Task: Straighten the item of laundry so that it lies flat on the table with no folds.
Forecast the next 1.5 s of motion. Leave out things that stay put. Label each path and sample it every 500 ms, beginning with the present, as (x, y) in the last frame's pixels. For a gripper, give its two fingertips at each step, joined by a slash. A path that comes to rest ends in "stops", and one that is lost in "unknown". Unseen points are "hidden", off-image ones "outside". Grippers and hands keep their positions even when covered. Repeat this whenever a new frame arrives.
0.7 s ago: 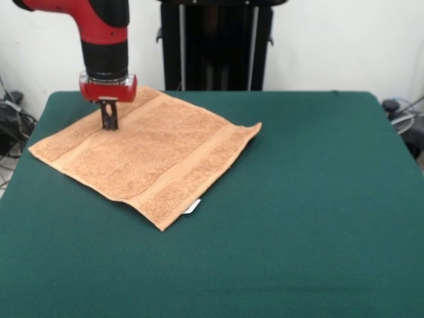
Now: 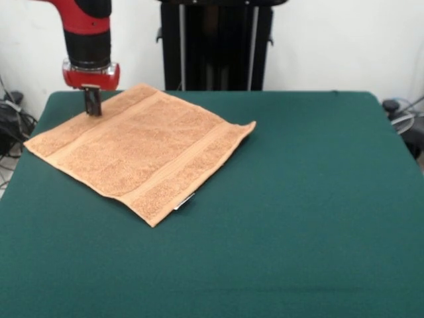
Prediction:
robot gripper: (89, 114)/(98, 116) (74, 106)/(98, 110) (70, 102)/(98, 106) (72, 99)/(100, 102)

